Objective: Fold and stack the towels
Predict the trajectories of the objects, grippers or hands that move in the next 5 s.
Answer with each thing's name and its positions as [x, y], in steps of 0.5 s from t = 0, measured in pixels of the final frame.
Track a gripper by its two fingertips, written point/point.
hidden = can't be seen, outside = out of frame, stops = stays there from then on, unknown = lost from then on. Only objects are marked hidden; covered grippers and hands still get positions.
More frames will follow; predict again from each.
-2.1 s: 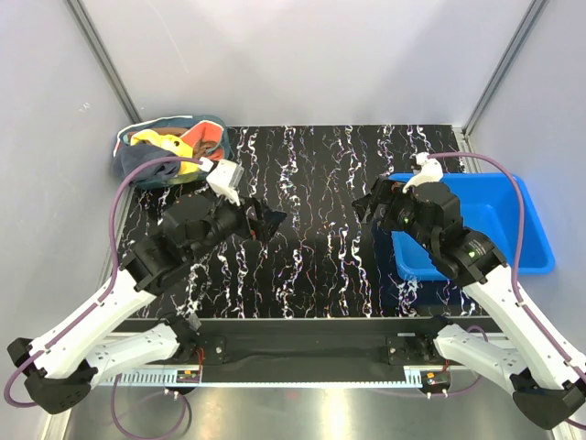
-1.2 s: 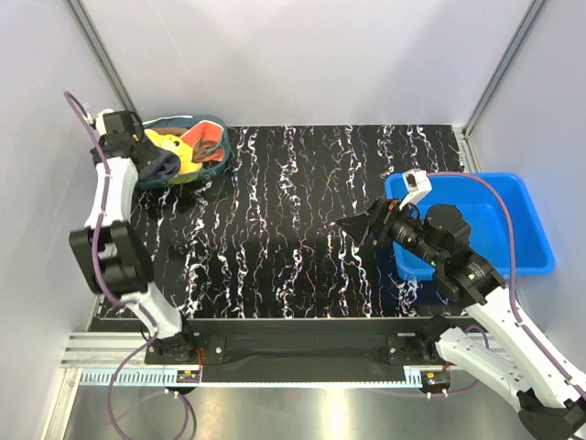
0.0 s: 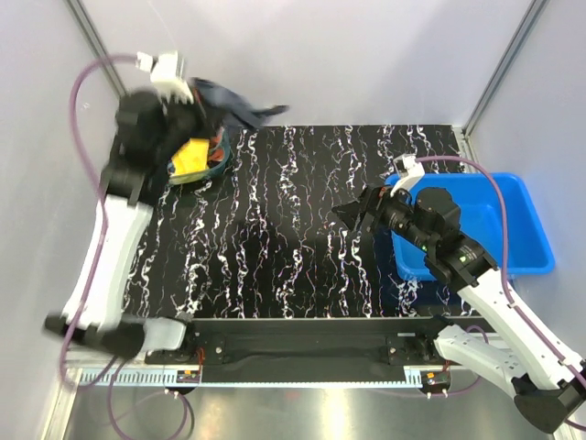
dark grey towel: [231, 104] [316, 239] [317, 240] [317, 240] [317, 240] [317, 240] [315, 239] [306, 236] [306, 236] [306, 234] [308, 229]
robot's left gripper: [227, 108]/[227, 108] [243, 257]/[252, 255] [257, 254]/[265, 252] [254, 257]/[263, 254] [258, 260]/[267, 258] [281, 283]/[289, 283] [281, 279]/[281, 279] [259, 267]/[259, 267] [260, 269]/[260, 269] [262, 266]/[262, 266] [271, 217]/[271, 217]
robot's right gripper: [334, 207]/[358, 202] [334, 216]/[359, 216] [305, 261]/[316, 257] [287, 289]/[294, 282] [296, 272]/[304, 267] [333, 243]/[343, 242] [336, 248]/[348, 247] [340, 262]/[352, 262] [344, 280]/[354, 281] [349, 273]/[349, 273] [360, 224]/[360, 224]

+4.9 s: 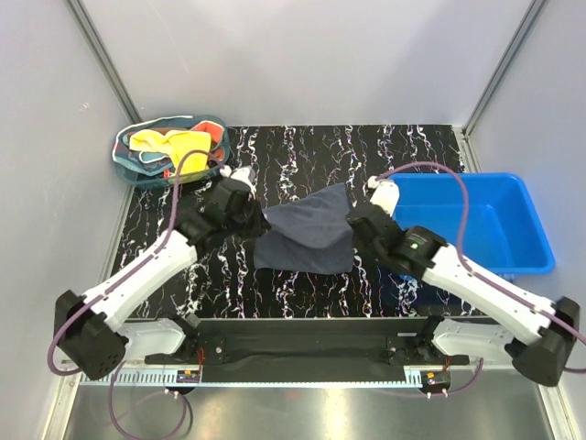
dark grey towel: [307, 232] [313, 212] [319, 202] [325, 187] [326, 176] [302, 179] [304, 162] [303, 178] [304, 189] [303, 198] [303, 205]
robot's left gripper: [270, 227]/[270, 227] [255, 134]/[255, 134] [262, 148]/[262, 148] [244, 114]/[244, 114] [235, 96]/[235, 96] [234, 79]/[234, 79] [253, 74]/[253, 74] [257, 113]/[257, 113] [264, 175]/[264, 175] [260, 213]/[260, 213] [266, 236]/[266, 236]
robot's right gripper: [358, 232]/[358, 232] [392, 149]/[392, 149] [393, 142]/[393, 142] [423, 119]/[423, 119] [447, 99]/[447, 99] [372, 60]/[372, 60] [362, 59]/[362, 59] [351, 124]/[351, 124] [358, 160]/[358, 160] [353, 194]/[353, 194] [356, 211]/[356, 211]

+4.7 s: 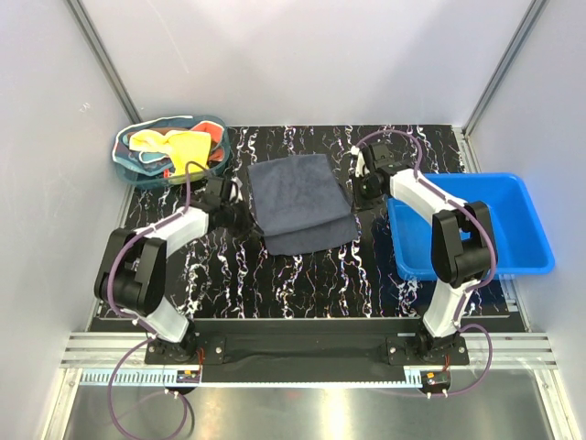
dark grey towel: [301, 204] [305, 205] [305, 212] [306, 216] [305, 217] [303, 223] [304, 231] stops
robot's left gripper: [263, 233]/[263, 233] [264, 203]/[264, 203] [270, 254]/[270, 254] [265, 267]/[277, 264] [261, 251]/[275, 246] [250, 257]/[254, 255] [243, 206]/[257, 202] [242, 187]/[256, 184] [254, 188]/[265, 186] [261, 184]/[262, 184] [262, 183]/[262, 183]
robot's right gripper: [354, 210]/[354, 210] [357, 180]/[357, 180] [366, 226]/[366, 226] [364, 236]/[368, 236] [355, 230]/[359, 230] [345, 252]/[348, 252] [338, 239]/[345, 239] [341, 187]/[348, 187] [341, 187]/[349, 188] [344, 189]/[344, 189] [348, 186]/[348, 186]

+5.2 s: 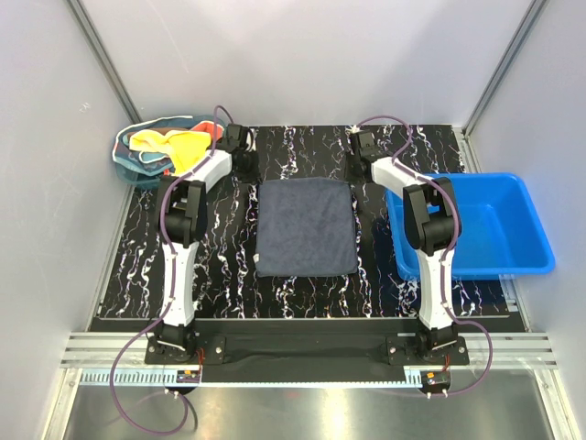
robot's right gripper: [350, 182]/[350, 182] [341, 174]/[351, 173] [340, 177]/[346, 176] [340, 186]/[343, 185] [346, 182]/[346, 182] [321, 186]/[327, 183] [328, 184]/[332, 183] [338, 176]/[340, 176] [345, 176]/[351, 176] [347, 171]/[354, 170] [342, 179]/[348, 178]

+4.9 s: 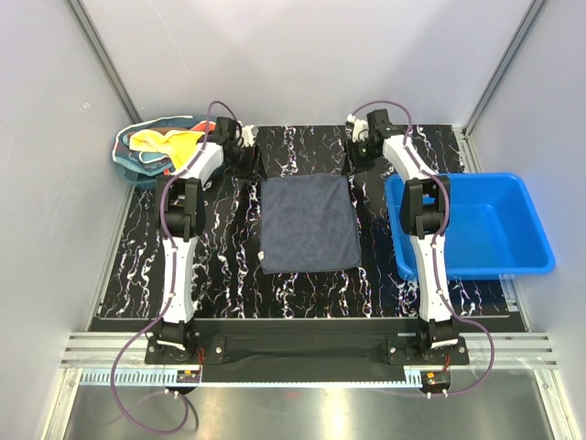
dark grey towel: [309, 224] [309, 224] [311, 218] [314, 191] [305, 170] [301, 204] [296, 210] stops
robot's left gripper: [257, 179]/[266, 179] [259, 178]/[267, 178] [265, 180]/[265, 180] [257, 133]/[257, 133] [244, 117]/[244, 117] [238, 144]/[238, 144] [250, 158]/[250, 158] [232, 157]/[247, 154] [240, 202]/[254, 200] [239, 246]/[247, 244] [237, 239]/[248, 236]
robot's right gripper: [343, 175]/[349, 174] [340, 182]/[346, 181] [344, 182]/[344, 182] [357, 125]/[357, 125] [359, 121]/[359, 121] [365, 159]/[365, 159] [338, 170]/[338, 170] [343, 147]/[354, 146] [341, 205]/[351, 205] [331, 249]/[339, 250] [330, 257]/[337, 257]

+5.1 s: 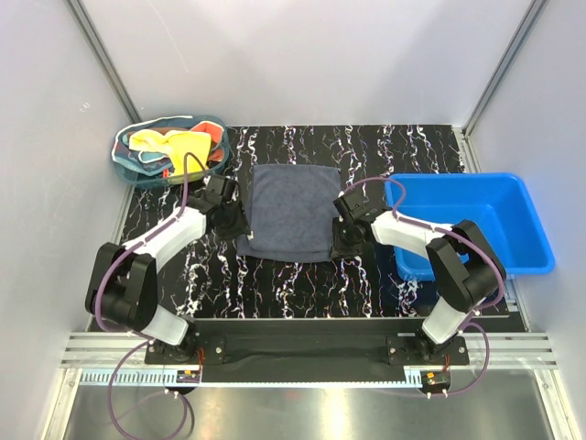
robot's left gripper: [238, 236]/[249, 232] [246, 238]/[256, 236] [246, 239]/[255, 236] [253, 239]/[253, 239] [251, 235]/[251, 235] [251, 246]/[251, 246] [252, 246]/[252, 246] [253, 248]/[253, 248] [254, 247]/[254, 247] [256, 239]/[256, 239] [250, 238]/[250, 238]
robot's right gripper: [331, 257]/[336, 257] [344, 259]/[344, 259] [335, 253]/[338, 253] [332, 261]/[332, 261] [341, 259]/[341, 259] [345, 260]/[345, 260] [343, 242]/[349, 243] [343, 245]/[348, 246] [343, 248]/[349, 249] [346, 244]/[346, 244] [344, 239]/[344, 239]

